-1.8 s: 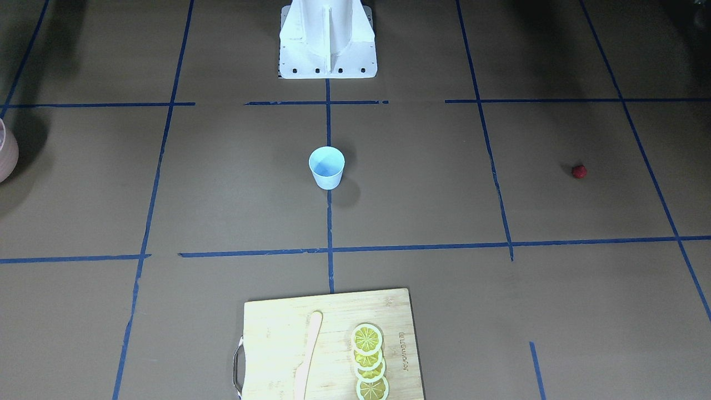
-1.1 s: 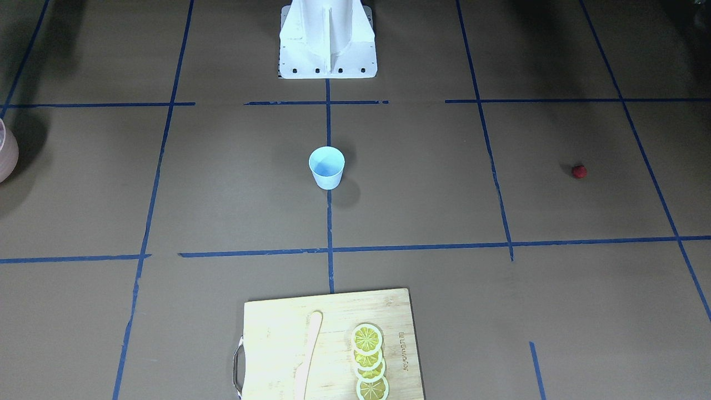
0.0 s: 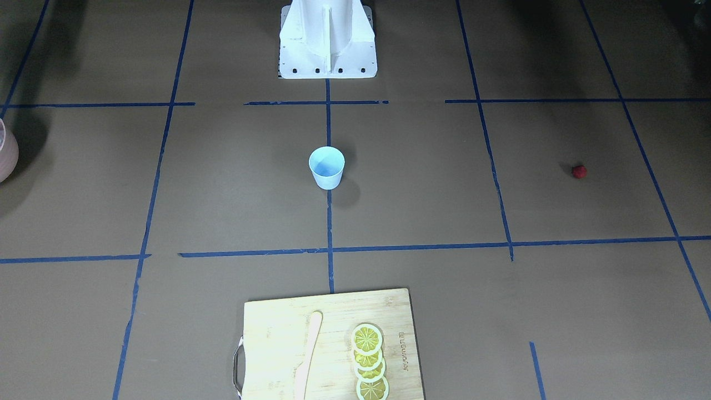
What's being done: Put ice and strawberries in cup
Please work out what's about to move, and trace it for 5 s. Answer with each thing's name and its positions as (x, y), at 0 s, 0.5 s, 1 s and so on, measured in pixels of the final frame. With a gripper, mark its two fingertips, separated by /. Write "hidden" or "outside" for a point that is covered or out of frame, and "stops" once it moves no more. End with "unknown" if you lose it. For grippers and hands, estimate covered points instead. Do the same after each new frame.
clear ice cube: hidden hidden hidden hidden hidden (62, 164) (202, 149) hidden hidden hidden hidden
robot's right gripper: outside outside outside outside outside (91, 157)/(77, 161) (212, 144)/(200, 146) (291, 151)/(280, 152) (327, 155)/(317, 156) (332, 151)/(322, 152) (340, 149)/(319, 150)

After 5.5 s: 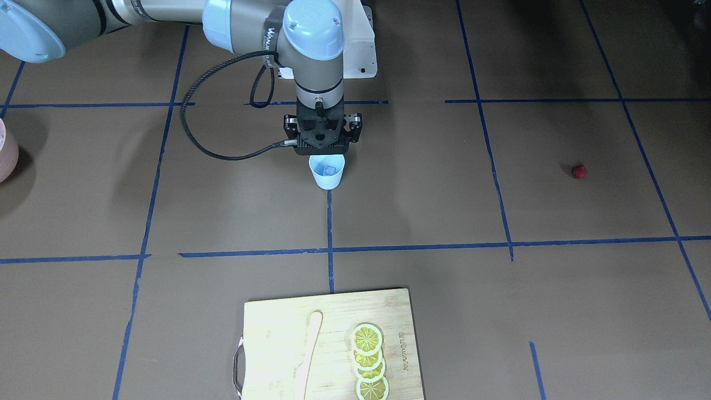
robot's right gripper: (339, 150)/(310, 151) (286, 153)/(239, 157) (197, 144)/(146, 151) (96, 138)/(40, 148) (11, 131)/outside outside outside outside outside stops

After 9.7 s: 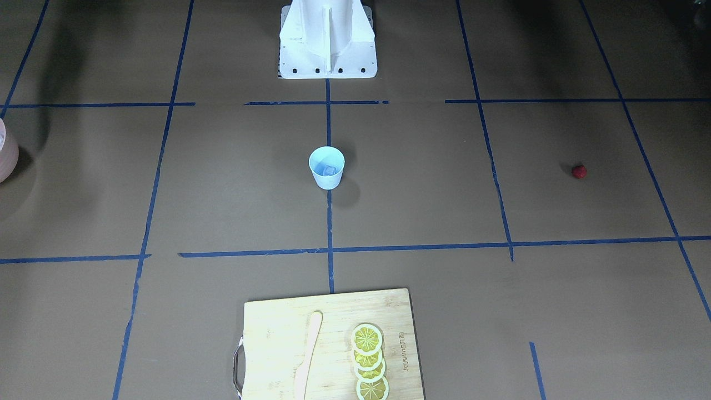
clear ice cube: hidden hidden hidden (246, 157) hidden hidden hidden hidden (331, 170) stops
robot's right gripper: outside outside (130, 161)/(117, 164) (245, 156)/(234, 158) (329, 164)/(319, 165) (339, 160)/(329, 161) (333, 161)/(323, 161) (340, 159)/(317, 159) (338, 144)/(294, 145) (245, 135)/(197, 140) (149, 136)/(98, 146)

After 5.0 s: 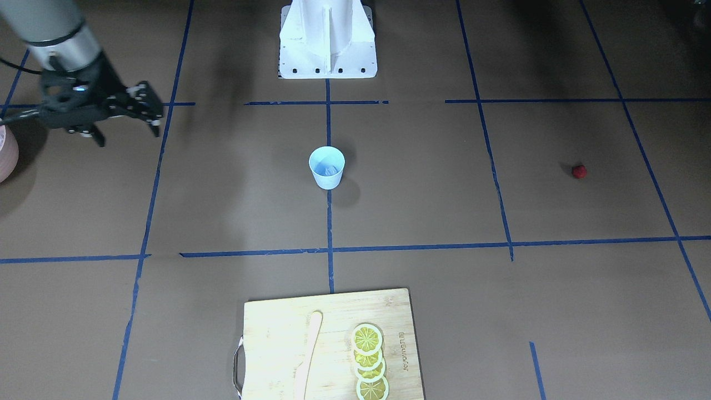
robot's right gripper: (150, 136)/(100, 146) (37, 124)/outside outside outside outside outside outside outside outside outside outside

